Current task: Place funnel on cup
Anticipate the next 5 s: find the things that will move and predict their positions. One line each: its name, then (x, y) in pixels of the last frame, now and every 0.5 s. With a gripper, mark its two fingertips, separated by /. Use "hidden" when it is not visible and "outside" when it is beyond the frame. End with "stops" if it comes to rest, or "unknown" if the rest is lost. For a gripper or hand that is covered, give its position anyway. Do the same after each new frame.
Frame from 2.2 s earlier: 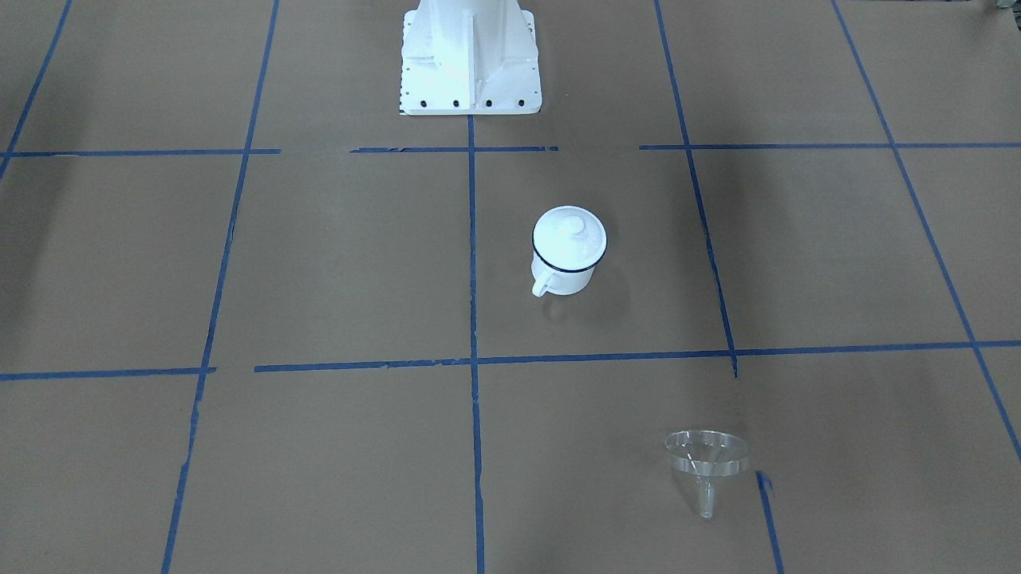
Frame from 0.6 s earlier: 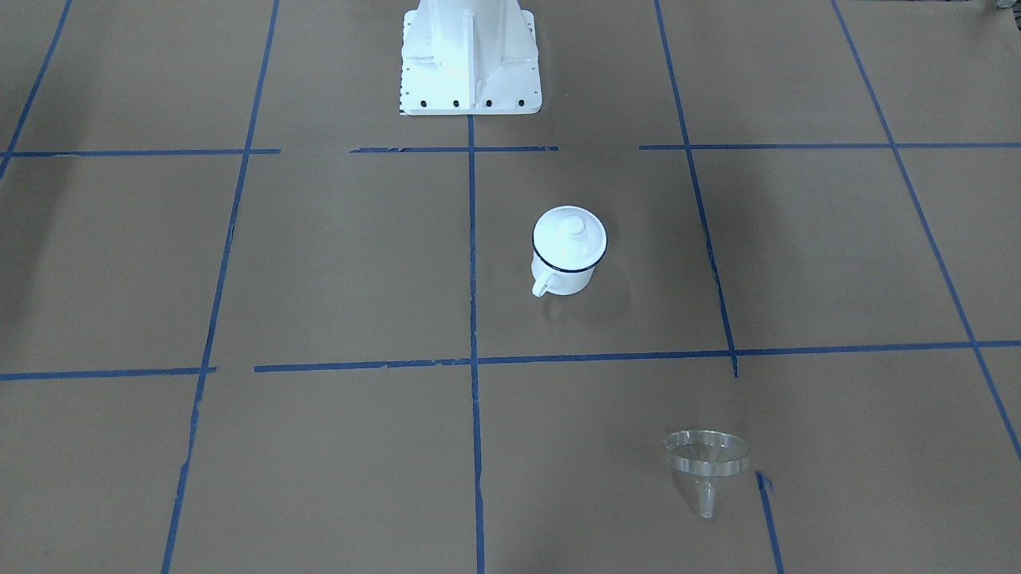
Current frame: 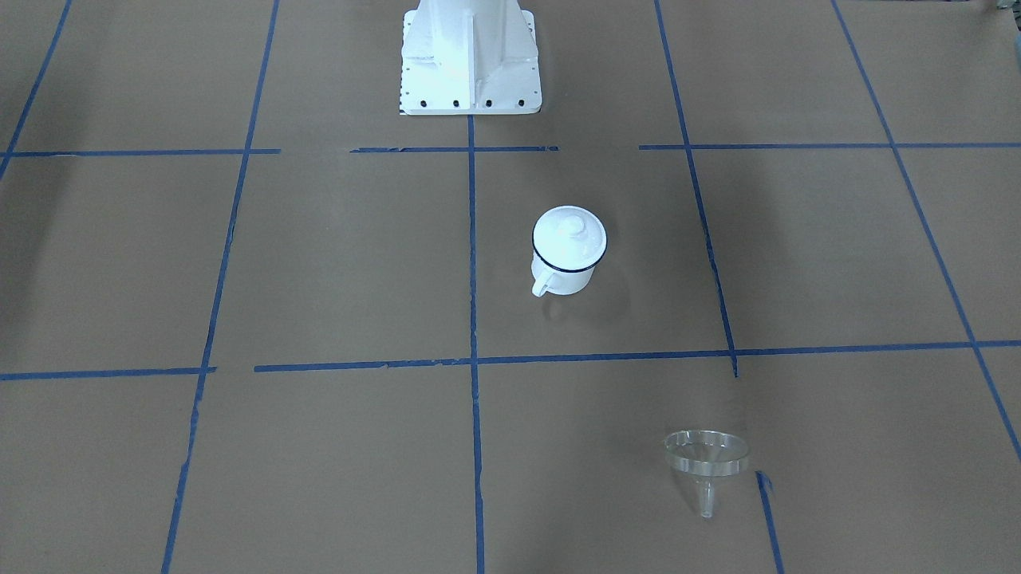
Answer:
white round lid with knob: (570, 236) (570, 236) (570, 236) (570, 236) (570, 236) (570, 236) (570, 236) (570, 236) (579, 226) (589, 216) (602, 206)
robot's left gripper: outside (864, 336)/(853, 354) (687, 351)/(663, 378) (642, 275)/(589, 290) (619, 249)/(560, 255) (606, 240)/(548, 245) (607, 237)/(552, 242) (601, 235)/(554, 240) (597, 230)/(554, 234) (589, 216)/(567, 218) (624, 192)/(601, 193)

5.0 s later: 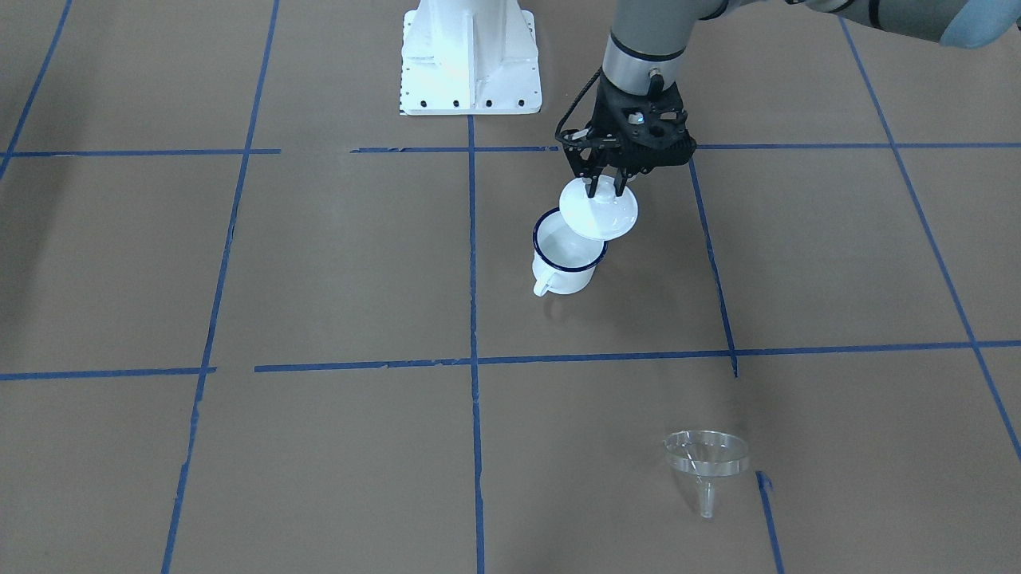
white round lid with knob: (598, 207) (643, 192) (662, 192) (659, 205) (657, 215) stops
robot's left gripper: (618, 194)/(595, 195) (671, 172)/(648, 171) (684, 193)/(664, 191) (676, 205)/(656, 204) (674, 206)/(652, 205) (689, 207)/(635, 205) (699, 238)/(658, 249) (684, 326)/(677, 353) (703, 391)/(714, 425) (725, 440)/(745, 479) (725, 448)/(743, 484)

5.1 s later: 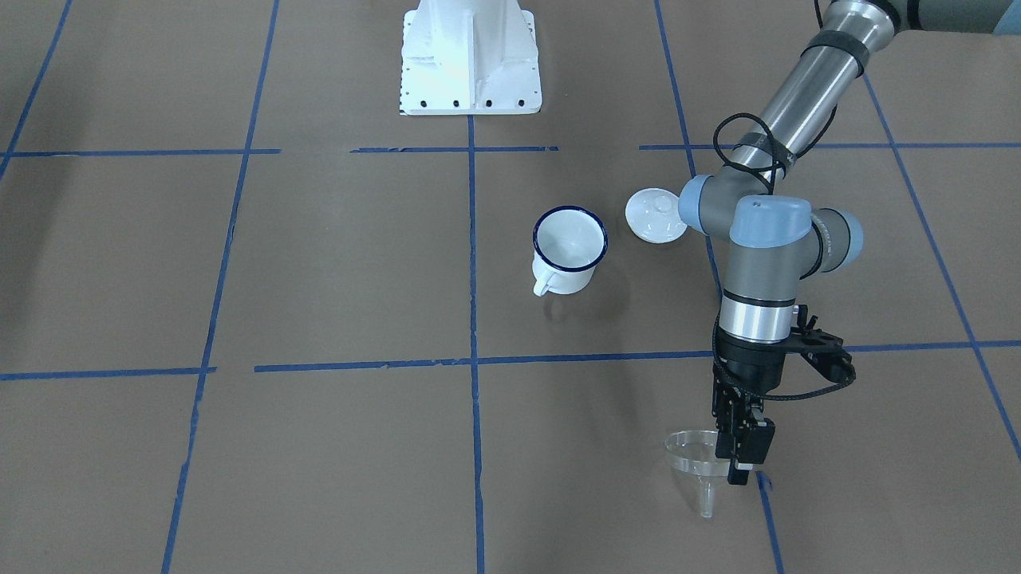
clear funnel: (707, 464) (709, 465) (711, 465) (698, 433) (679, 383) (659, 330) (639, 274) (619, 218) (606, 223) (593, 227) (580, 231)
robot's left gripper: (725, 450)/(742, 484) (726, 461)/(736, 482) (725, 463)/(734, 481) (721, 470)/(721, 471) (684, 420)/(684, 421) (674, 291)/(673, 292) (634, 205)/(632, 205) (585, 220)/(584, 221) (571, 224)/(569, 224) (557, 229)/(556, 229) (550, 235)/(548, 236)

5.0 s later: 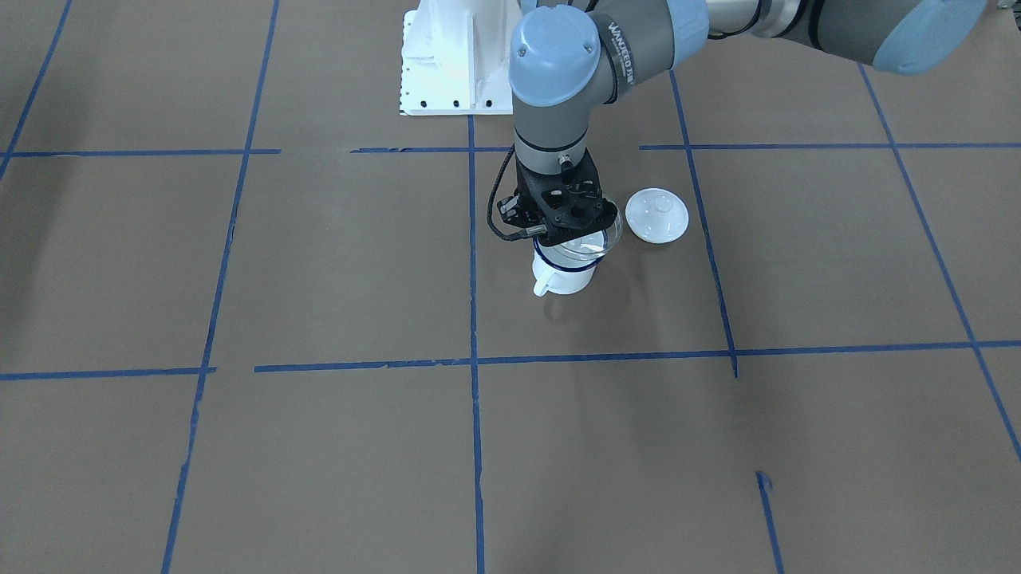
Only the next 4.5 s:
robot's left gripper: (550, 234)/(549, 235) (548, 242)/(546, 242) (545, 238)/(538, 241) (580, 209)/(529, 218) (755, 217)/(681, 214) outside/(1017, 232) outside outside outside outside

